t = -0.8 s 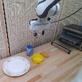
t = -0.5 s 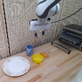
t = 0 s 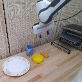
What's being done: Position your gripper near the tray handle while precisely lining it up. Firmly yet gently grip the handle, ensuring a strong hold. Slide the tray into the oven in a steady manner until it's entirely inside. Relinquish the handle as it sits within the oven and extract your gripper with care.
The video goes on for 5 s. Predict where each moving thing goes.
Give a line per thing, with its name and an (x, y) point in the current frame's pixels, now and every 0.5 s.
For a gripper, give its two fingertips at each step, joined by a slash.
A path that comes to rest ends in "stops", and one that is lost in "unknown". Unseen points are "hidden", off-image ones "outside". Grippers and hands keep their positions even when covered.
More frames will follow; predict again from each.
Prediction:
gripper: (47, 34)/(41, 37) (51, 34)/(45, 37) (53, 34)/(48, 38) (57, 34)/(52, 39) (61, 34)/(57, 39) (64, 34)/(61, 40) (64, 35)/(61, 41) (65, 36)/(62, 42) (66, 38)/(63, 43) (66, 39)/(63, 43) (65, 39)/(64, 40)

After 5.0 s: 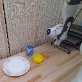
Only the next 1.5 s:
dark gray oven tray: (72, 38) (74, 37) (76, 36) (77, 36)
gripper: (65, 39)/(64, 40) (66, 38)/(65, 40) (69, 36)/(68, 38) (71, 36)/(70, 37)

